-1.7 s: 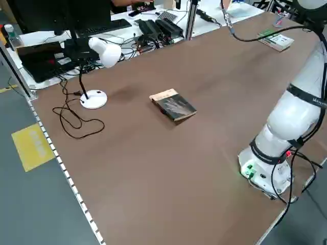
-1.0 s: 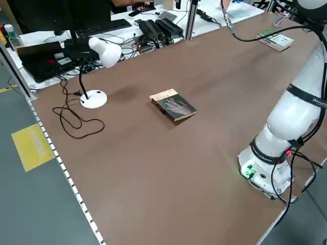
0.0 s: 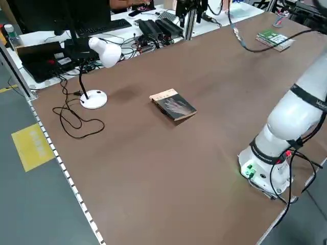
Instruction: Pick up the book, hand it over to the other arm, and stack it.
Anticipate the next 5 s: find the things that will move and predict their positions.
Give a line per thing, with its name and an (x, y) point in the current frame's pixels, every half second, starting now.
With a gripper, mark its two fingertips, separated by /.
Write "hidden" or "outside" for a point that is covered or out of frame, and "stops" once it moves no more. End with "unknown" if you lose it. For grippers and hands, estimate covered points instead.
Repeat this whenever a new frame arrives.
black two-finger gripper: (182, 27)/(199, 22) (178, 44)/(194, 38) (174, 62)/(190, 54) (168, 75)/(185, 66) (160, 84)/(178, 77) (153, 94)/(171, 87) (153, 99)/(171, 92) (152, 104)/(170, 96) (152, 109)/(170, 101) (151, 110)/(168, 102) (150, 111)/(167, 103)

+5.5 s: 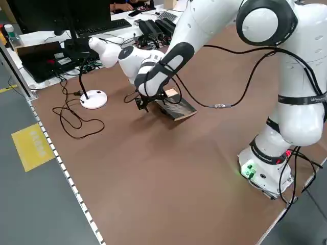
black two-finger gripper: (148, 112)/(165, 104) (148, 110)/(164, 101) (148, 108)/(163, 99) (148, 106)/(163, 96) (149, 106)/(163, 96) (150, 106)/(164, 96) (151, 106)/(164, 95) (153, 105)/(165, 95) (154, 104)/(165, 94) (156, 104)/(166, 94) (158, 104)/(167, 94)

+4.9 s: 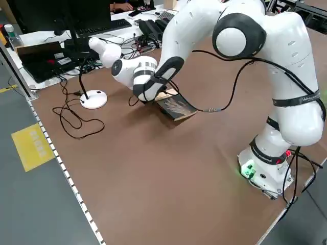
dark-covered book: (173, 105) (173, 105) (173, 105) (174, 105) (176, 105) (177, 106) (179, 106) (181, 106) (181, 100) (187, 85) (196, 67)
black two-finger gripper: (158, 104)/(167, 94) (159, 104)/(167, 94) (160, 105)/(167, 94) (162, 104)/(167, 95) (163, 103)/(167, 96) (165, 102)/(168, 97) (166, 101)/(168, 97) (167, 100)/(168, 96) (169, 93)/(170, 90) (175, 77)/(177, 74) (182, 60)/(184, 57)

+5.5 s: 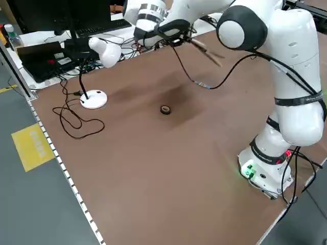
dark-covered book: (204, 50) (215, 39) (224, 30) hidden hidden hidden hidden hidden hidden hidden hidden
black two-finger gripper: (190, 42)/(191, 39) (201, 32)/(202, 29) (212, 23)/(213, 20) (224, 21)/(225, 18) (236, 20)/(237, 17) (246, 19)/(248, 16) (250, 22)/(251, 19) (254, 24)/(255, 21) (257, 27)/(258, 24) stops

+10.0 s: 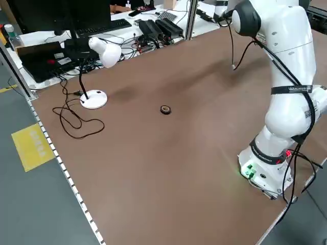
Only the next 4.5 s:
black two-finger gripper: (253, 32)/(259, 21) (251, 30)/(256, 20) (248, 29)/(254, 18) (245, 27)/(251, 17) (237, 23)/(244, 13) (228, 18)/(238, 9) (222, 19)/(233, 10) (215, 20)/(228, 11) (207, 18)/(222, 12) (198, 15)/(216, 11)

